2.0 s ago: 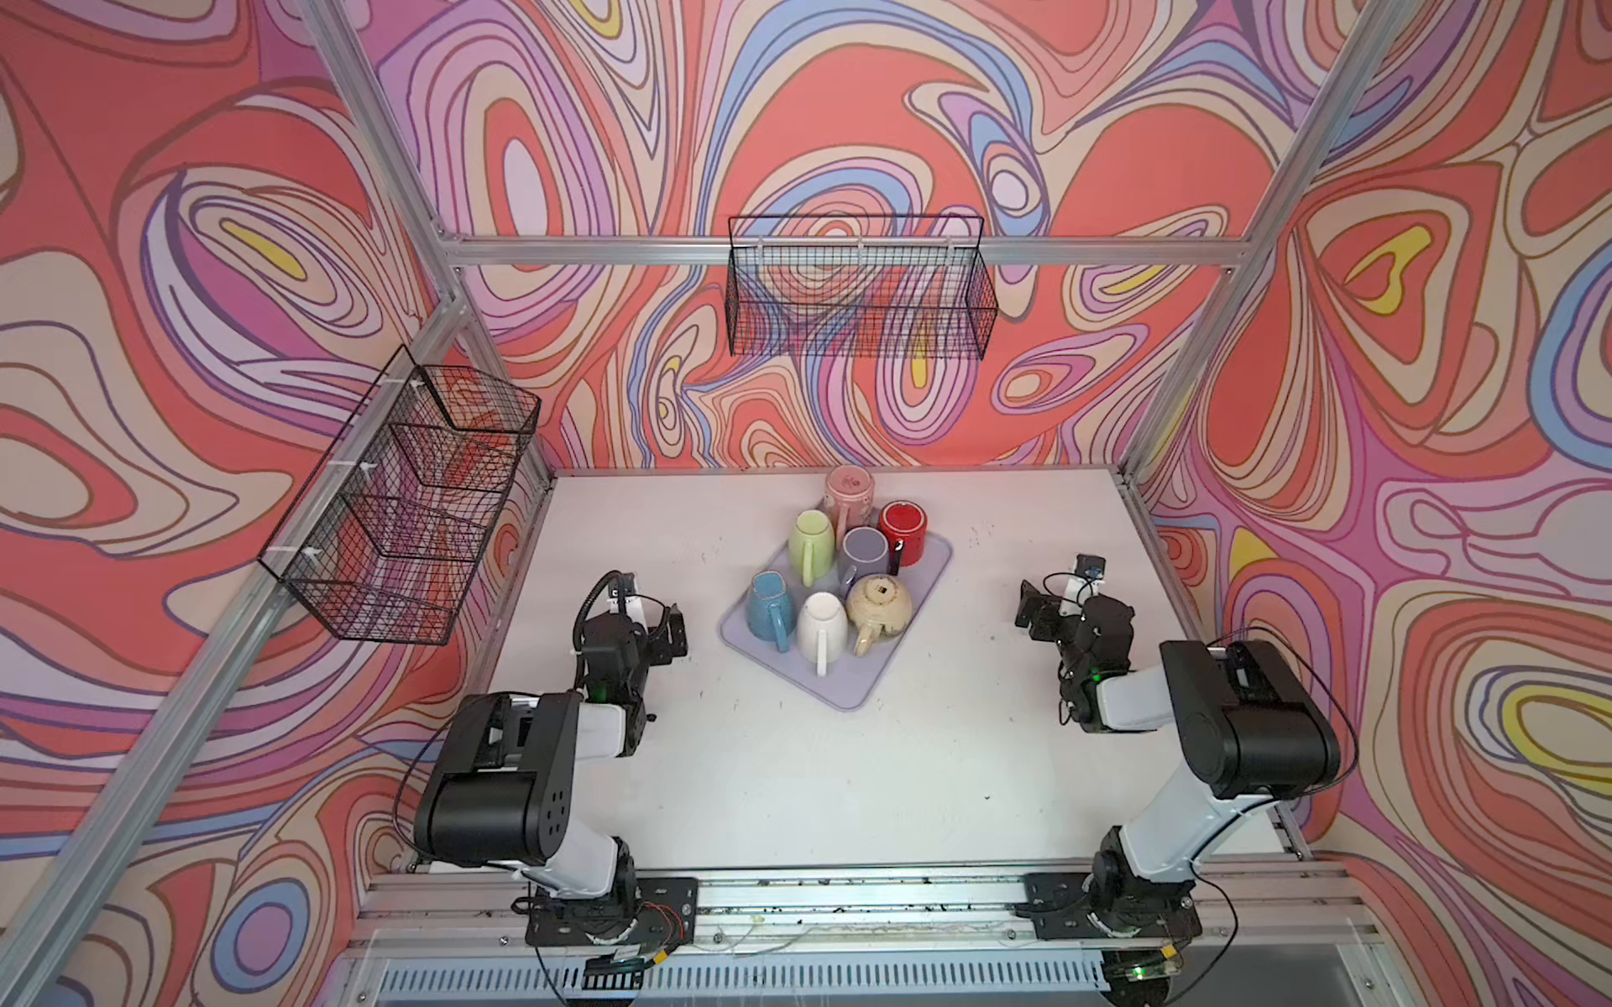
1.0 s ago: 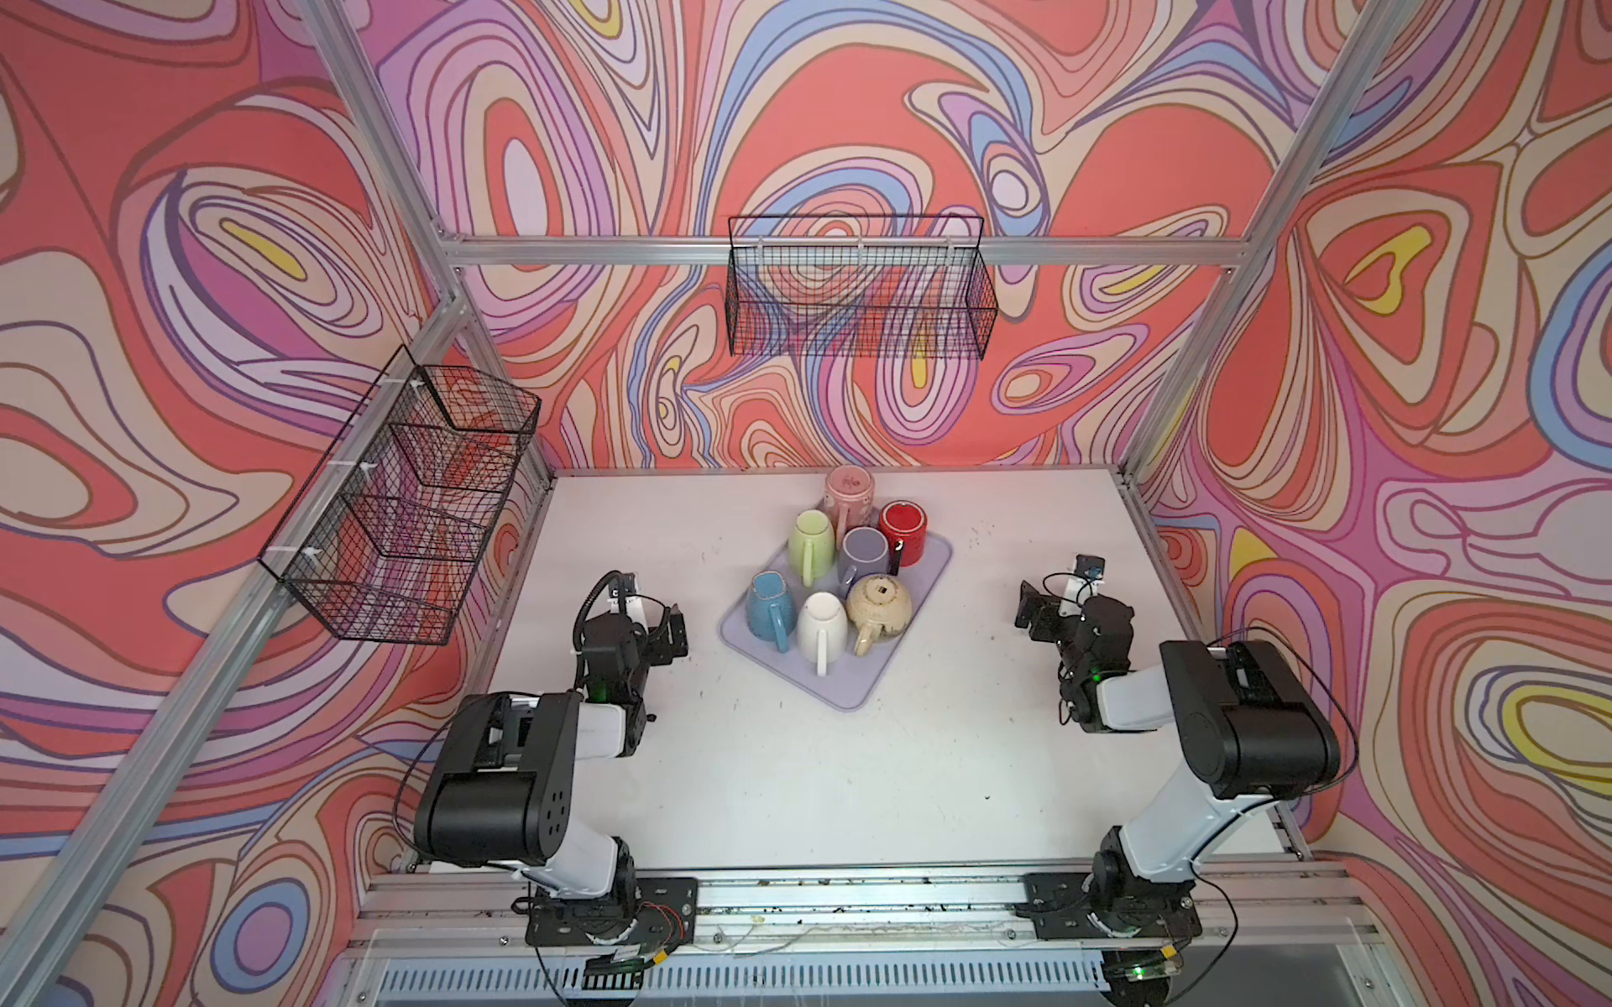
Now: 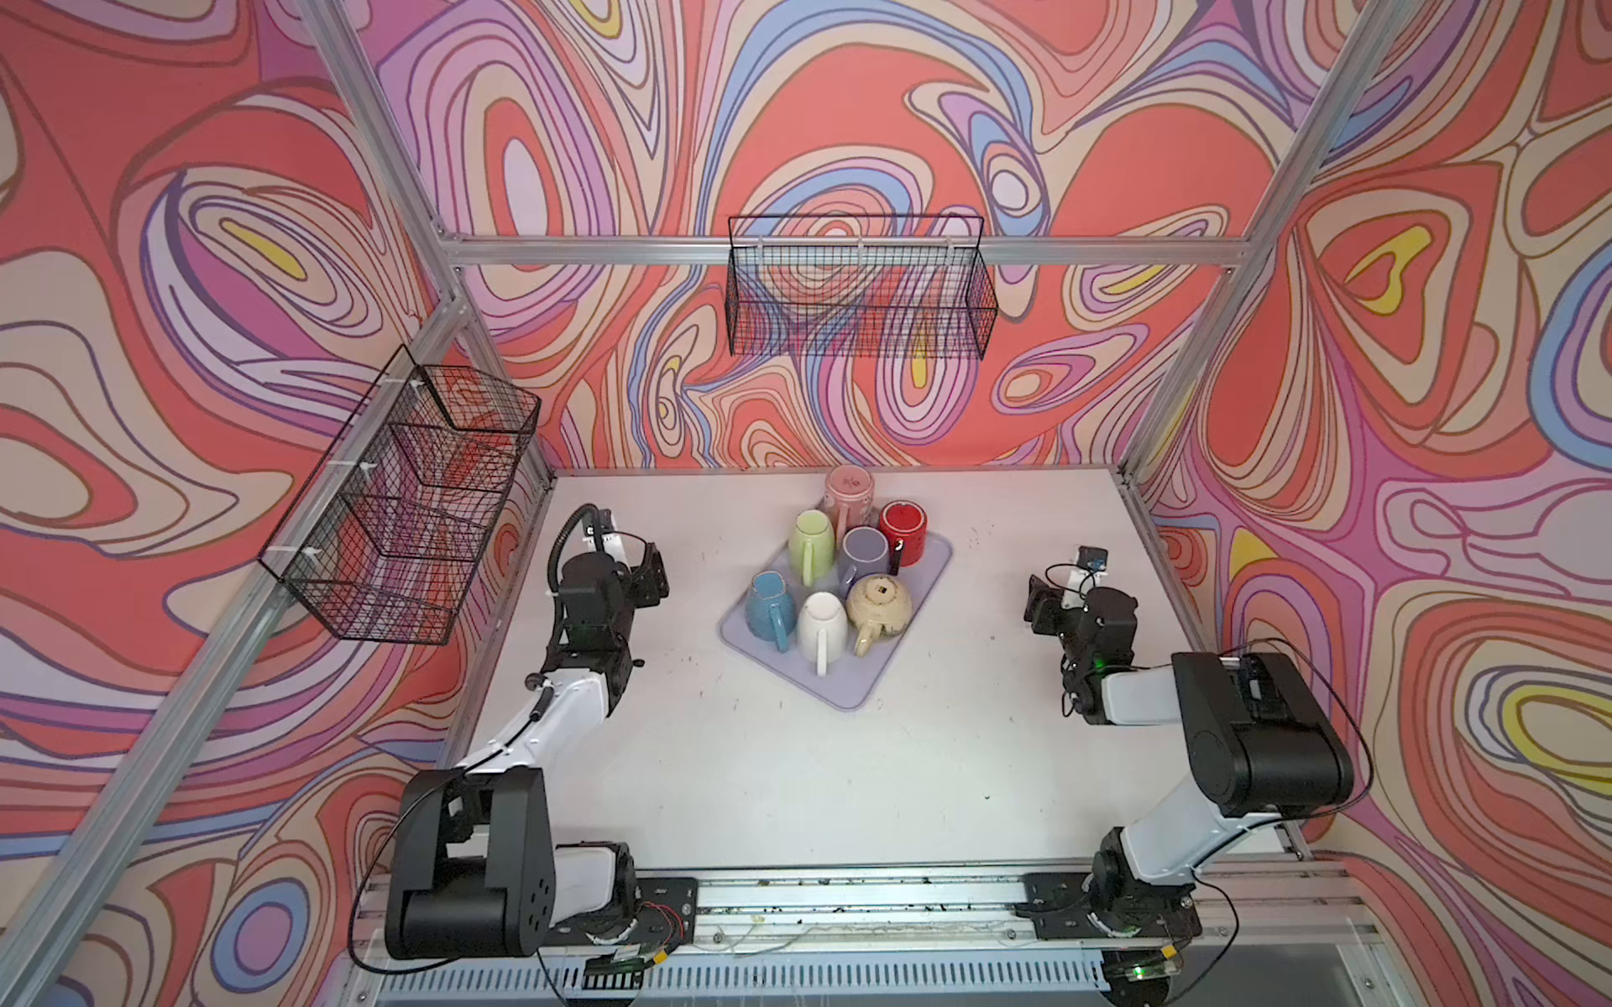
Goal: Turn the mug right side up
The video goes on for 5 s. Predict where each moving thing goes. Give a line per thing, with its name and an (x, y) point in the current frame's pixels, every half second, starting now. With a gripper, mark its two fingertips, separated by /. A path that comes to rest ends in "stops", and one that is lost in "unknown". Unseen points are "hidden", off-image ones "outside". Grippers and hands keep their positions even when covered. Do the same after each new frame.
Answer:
robot's left gripper: (603, 554)/(654, 548) (661, 499)/(714, 499) (694, 515)/(745, 525) (711, 536)/(758, 546) stops
robot's right gripper: (1031, 580)/(1073, 584) (1029, 554)/(1068, 559) (997, 559)/(1036, 567) (926, 604)/(968, 614) (870, 621)/(914, 636) (856, 631)/(896, 646) (857, 640)/(890, 651) (879, 646)/(905, 652) (881, 645)/(910, 642) (888, 646)/(905, 644) (883, 638)/(897, 637)

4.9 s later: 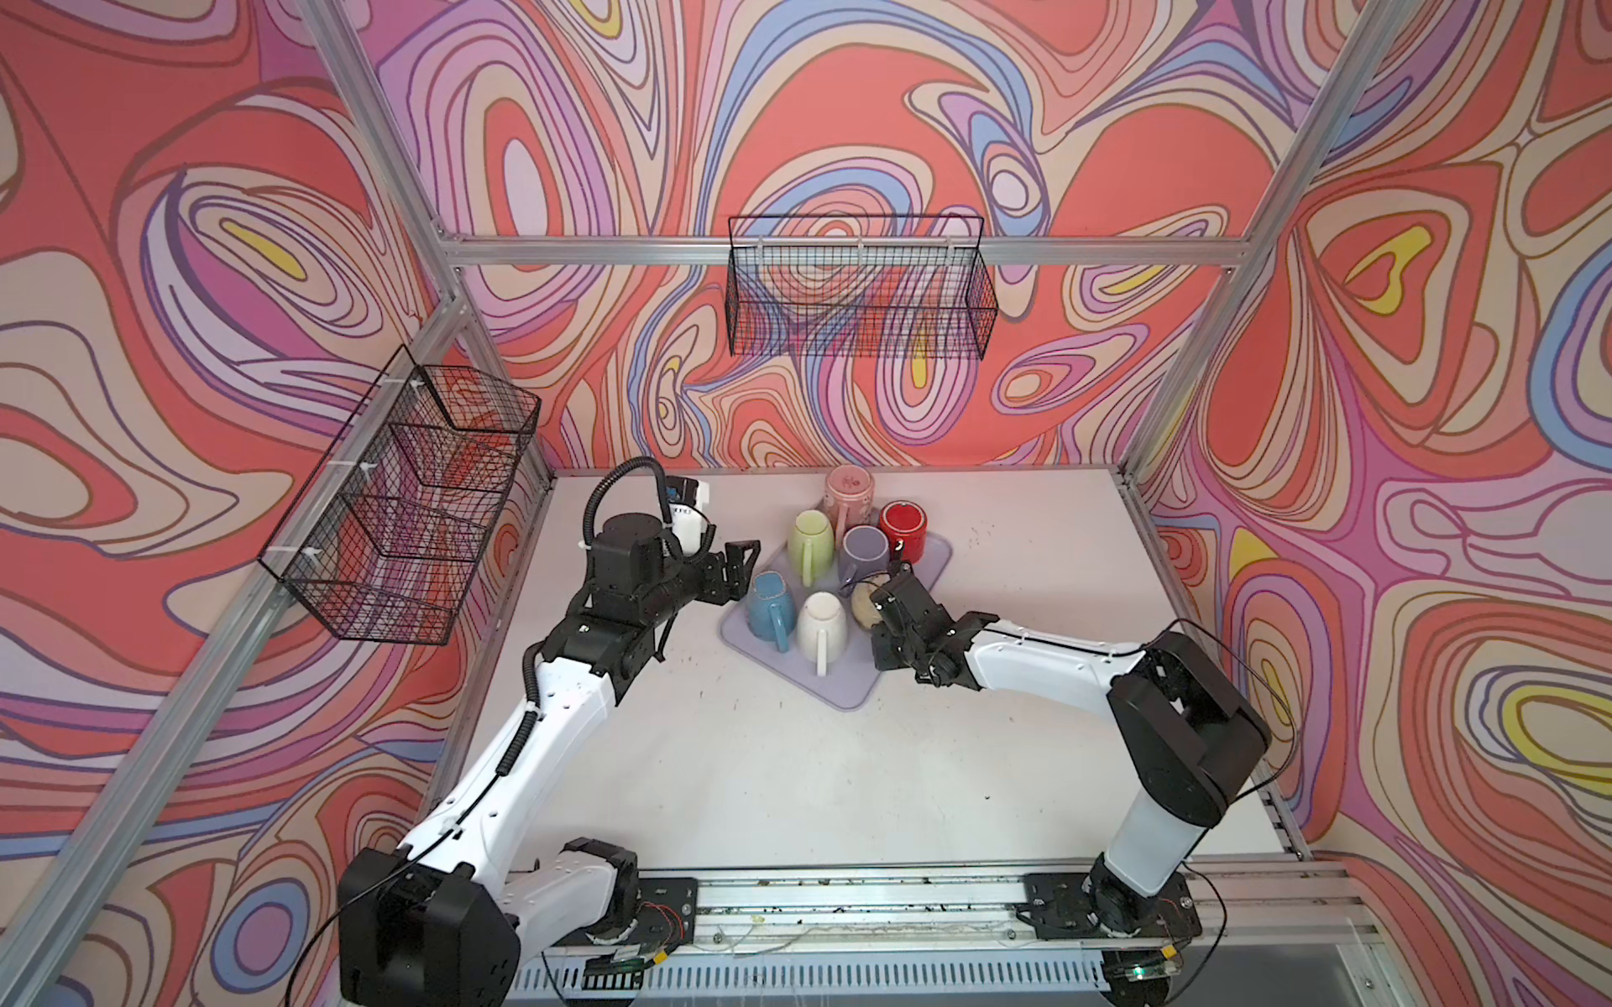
beige round mug: (879, 607) (879, 607) (879, 607) (884, 604) (904, 575) (915, 548) (892, 531) (876, 519) (869, 514) (861, 514) (856, 516)
robot's left gripper: (712, 538)/(758, 546) (713, 538)/(758, 546) (712, 538)/(758, 546) (713, 538)/(758, 546) (714, 540)/(759, 547) (726, 541)/(768, 544) (794, 549)/(820, 558) (831, 542)/(849, 554) (850, 536)/(864, 549) stops
robot's right gripper: (884, 639)/(897, 637) (884, 648)/(898, 646) (890, 646)/(896, 645) (895, 650)/(901, 649) (907, 627)/(914, 627) (915, 592)/(920, 592) (890, 570)/(893, 570) (879, 567)/(881, 567) (871, 565)/(872, 565) (863, 567)/(863, 567) (858, 569)/(858, 569)

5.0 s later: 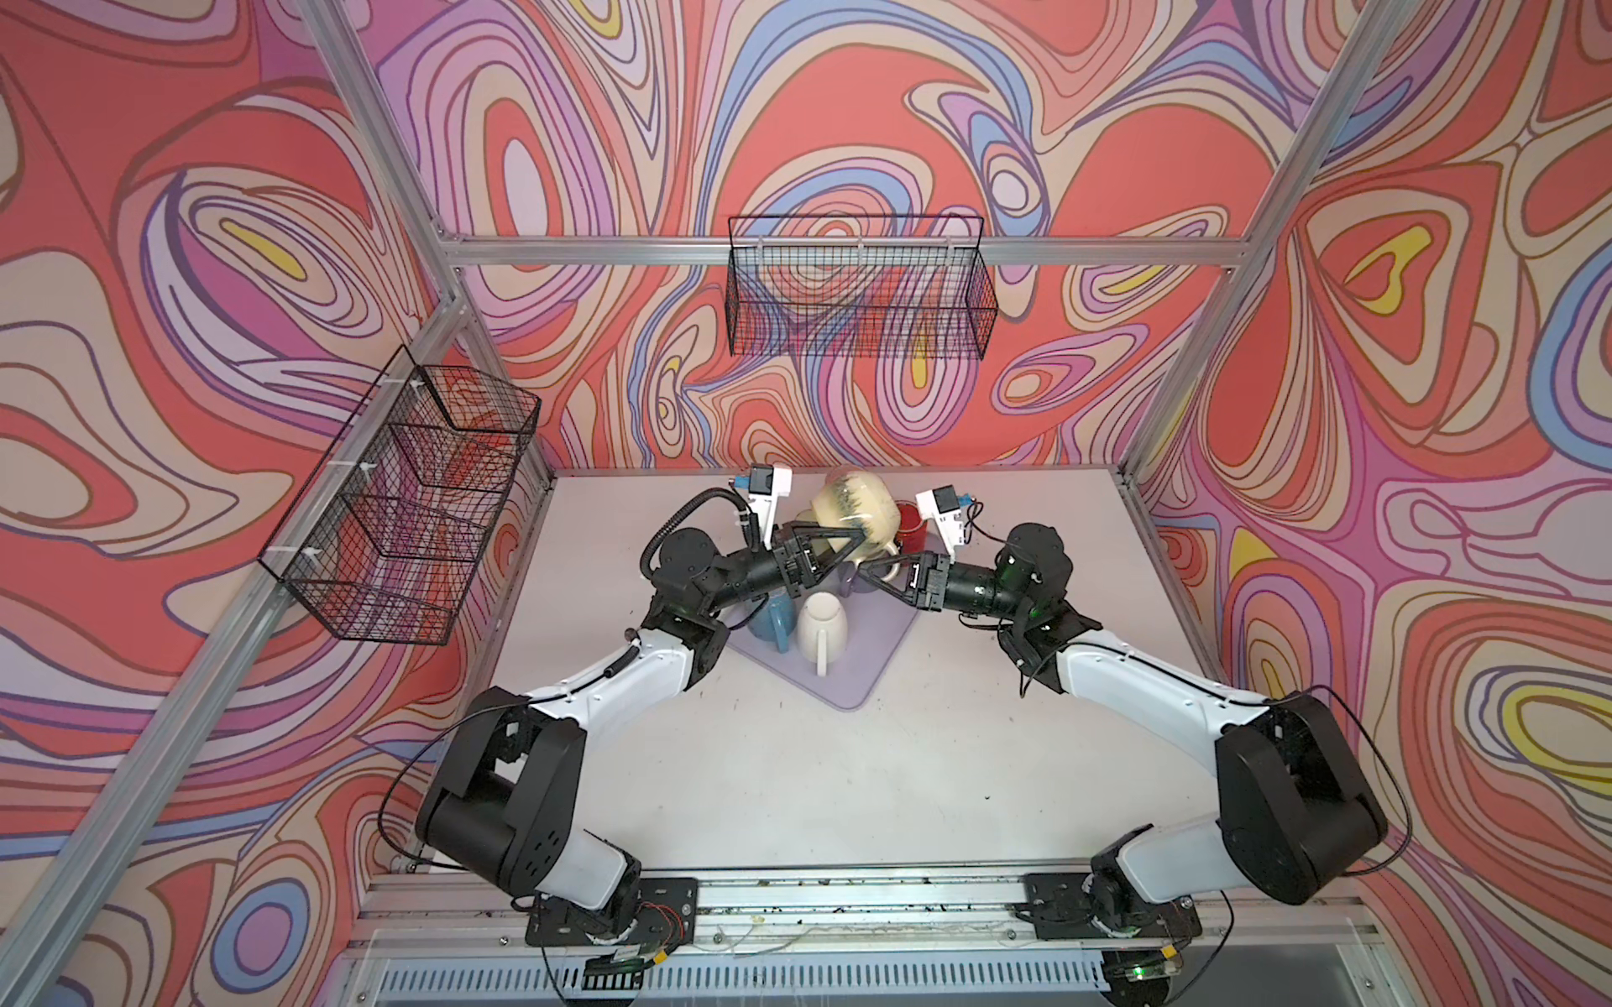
beige round mug: (856, 516) (852, 515) (841, 522) (806, 541) (756, 539) (705, 536) (685, 521) (662, 516) (652, 526) (645, 536) (642, 541)
robot's left gripper: (860, 533)/(863, 537) (862, 534)/(863, 537) (857, 531)/(858, 533) (831, 547)/(833, 547) (799, 542)/(803, 542) (732, 528)/(736, 528) (716, 516)/(720, 516) (694, 504)/(698, 504) (681, 517)/(685, 516) (672, 528)/(676, 527) (671, 538)/(675, 537)
robot's right gripper: (858, 569)/(858, 569) (857, 569)/(856, 569) (852, 568)/(854, 568) (853, 568)/(860, 568) (857, 569)/(866, 568) (866, 579)/(881, 580) (881, 612)/(898, 614) stops

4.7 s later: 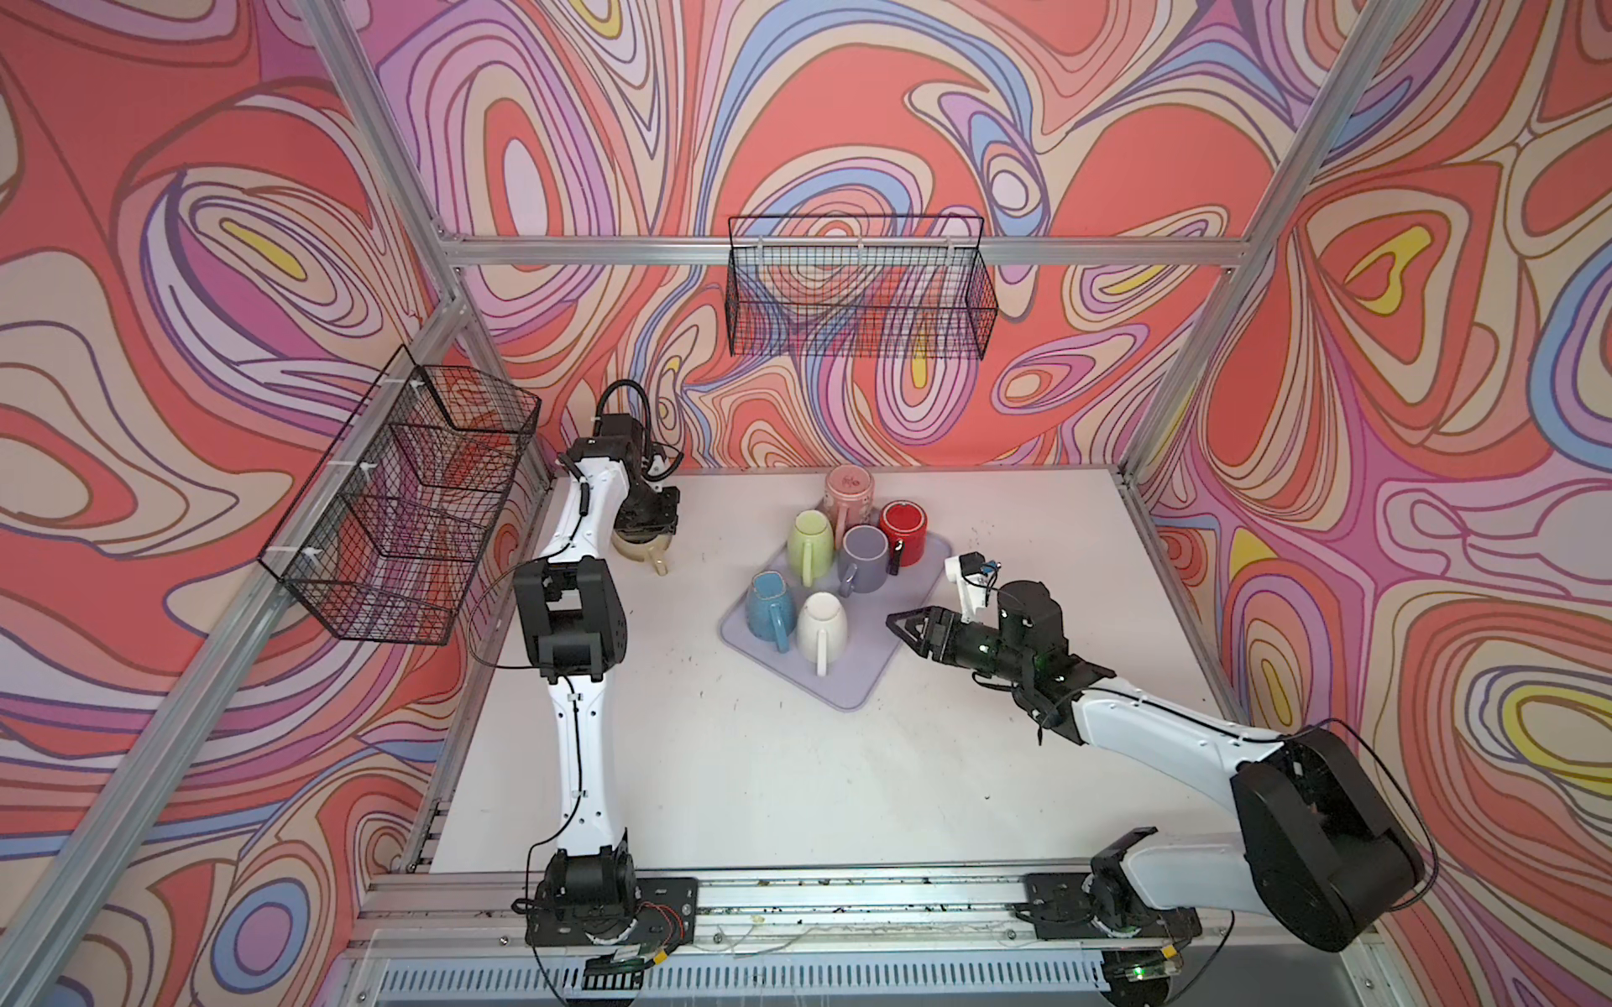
robot's left gripper: (671, 530)/(675, 530) (670, 537)/(673, 537) (666, 533)/(674, 532) (657, 523)/(671, 521) (640, 488)/(665, 486) (680, 519)/(708, 523) (689, 627)/(713, 629) (699, 638)/(721, 637) (731, 644)/(753, 646) (765, 663)/(789, 667) (794, 658)/(820, 662)
robot's right gripper: (888, 619)/(904, 624) (888, 619)/(904, 624) (887, 620)/(904, 625) (887, 621)/(903, 626) (891, 617)/(909, 622) (872, 636)/(892, 635) (851, 658)/(871, 657) (822, 667)/(842, 667) (815, 675)/(836, 675) (887, 644)/(908, 647) (938, 630)/(961, 634)

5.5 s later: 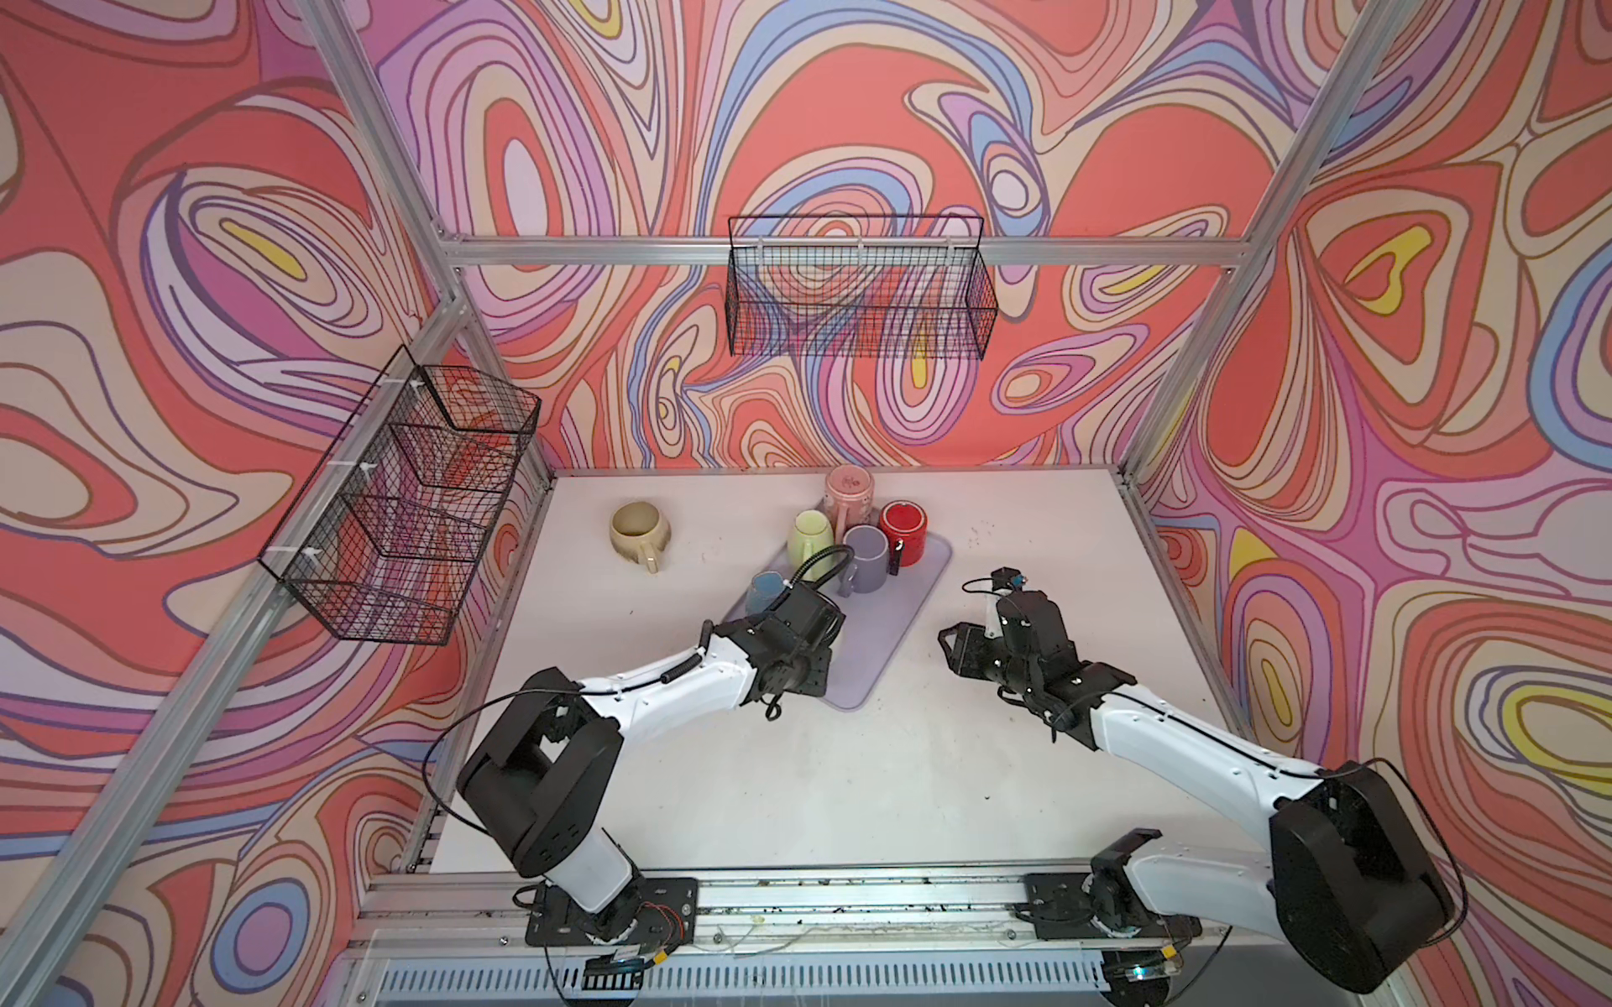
white mug: hidden hidden hidden hidden (834, 627) (838, 615) (844, 596) (851, 577) (856, 569) (861, 561) (869, 559)
robot's left gripper: (793, 665)/(819, 670) (798, 671)/(822, 676) (803, 665)/(821, 669) (809, 664)/(816, 665) (809, 667)/(816, 669) (841, 650)/(848, 653) (844, 624)/(849, 626) (850, 612)/(854, 613) (854, 614)/(858, 615) (862, 608)/(865, 608) (872, 610)/(875, 610)
robot's right gripper: (941, 636)/(963, 639) (940, 634)/(962, 638) (941, 636)/(962, 639) (941, 636)/(963, 640) (942, 635)/(963, 639) (949, 638)/(969, 642) (931, 628)/(946, 627) (913, 608)/(924, 601) (902, 598)/(909, 589) (878, 593)/(885, 583) (854, 586)/(861, 577)

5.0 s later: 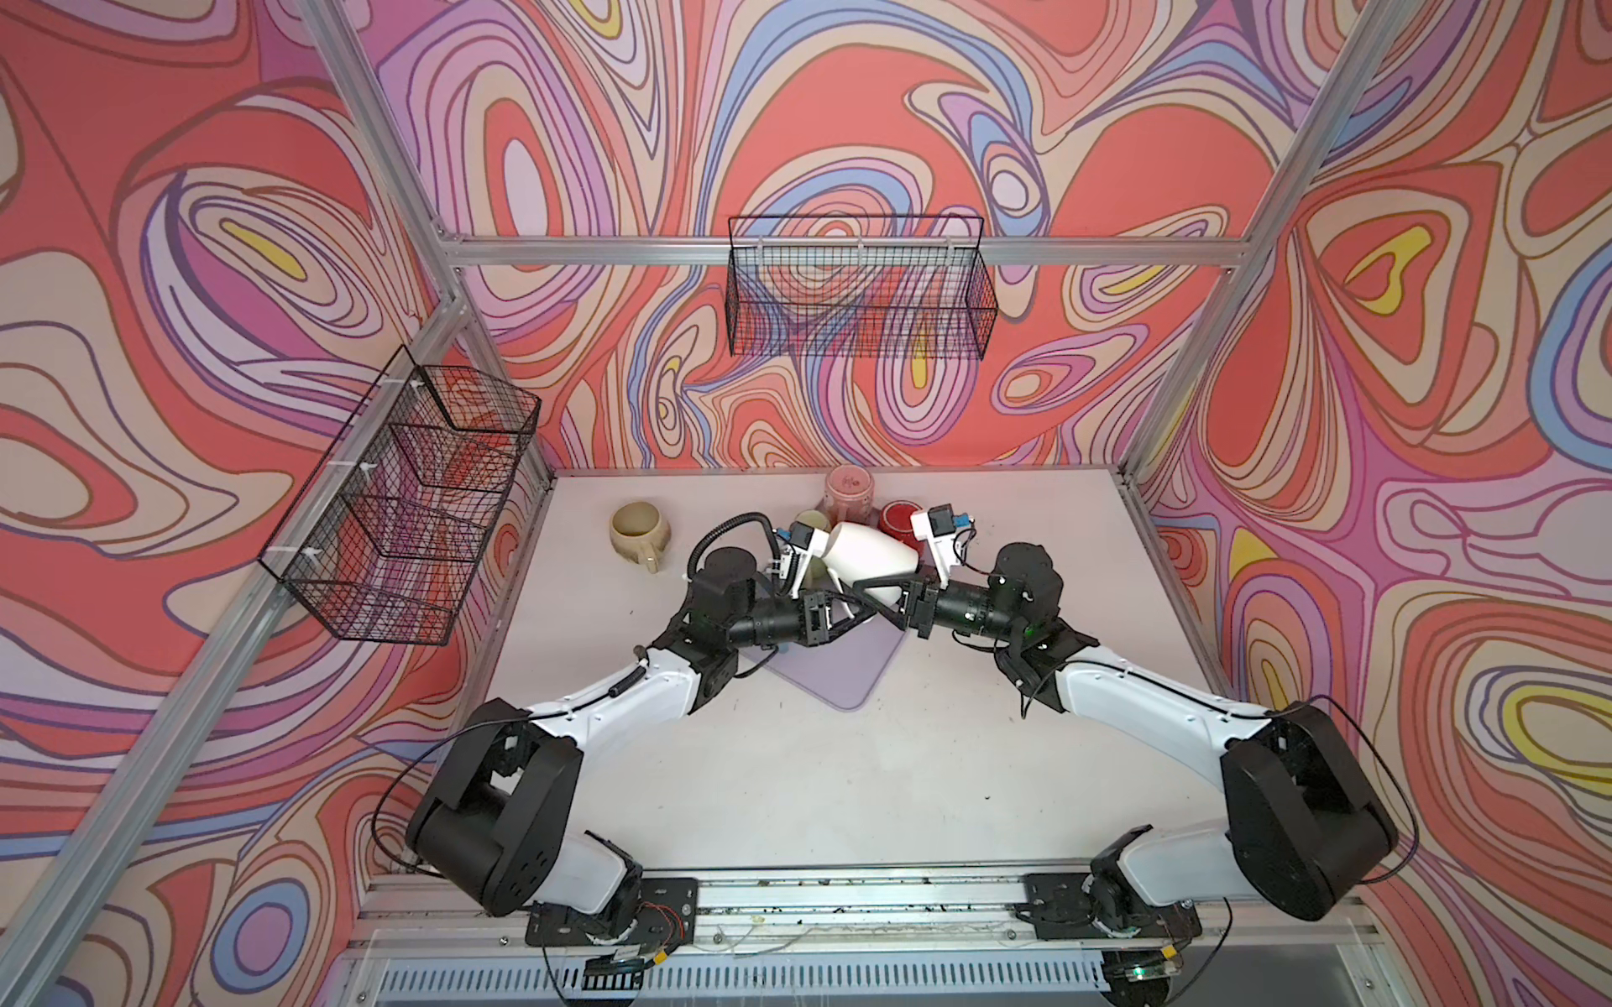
white mug: (869, 559) (868, 559) (866, 559) (868, 566) (875, 577) (897, 581) (949, 562) (1011, 536) (1058, 521) stops
robot's left gripper: (872, 610)/(875, 610) (872, 605)/(875, 605) (870, 607)/(875, 605) (862, 607)/(871, 606) (837, 603)/(853, 605) (798, 583)/(822, 589) (743, 569)/(773, 582) (754, 598)/(782, 615) (766, 611)/(792, 631) stops
robot's right gripper: (854, 586)/(861, 577) (856, 580)/(859, 576) (857, 573)/(857, 573) (853, 575)/(854, 574) (861, 579)/(862, 579) (874, 579)/(875, 579) (919, 566)/(921, 566) (988, 530)/(990, 531) (1031, 523)/(1033, 523) stops

